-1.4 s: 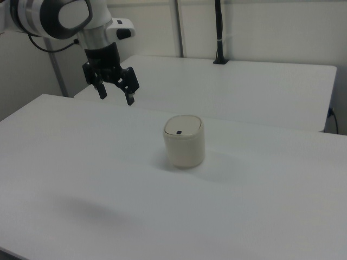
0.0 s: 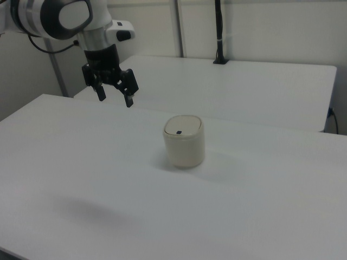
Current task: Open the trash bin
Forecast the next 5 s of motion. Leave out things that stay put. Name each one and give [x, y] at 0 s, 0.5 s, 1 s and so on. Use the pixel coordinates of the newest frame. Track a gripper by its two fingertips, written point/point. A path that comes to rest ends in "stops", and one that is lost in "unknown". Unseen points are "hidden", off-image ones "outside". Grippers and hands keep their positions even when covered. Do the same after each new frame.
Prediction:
small cream trash bin: [184, 141] [184, 141] [184, 141] [184, 141] [185, 141] [185, 141] [186, 140] [186, 136] [186, 133] stops
gripper: [130, 105]/[105, 100] [144, 104]/[120, 99] [162, 103]/[147, 98] [172, 105]/[169, 104] [180, 119]/[177, 119] [184, 129]/[181, 129] [185, 127]/[183, 127] [180, 110]/[178, 109] [161, 107]/[156, 104] [144, 109]/[127, 98] [137, 108]/[115, 99]

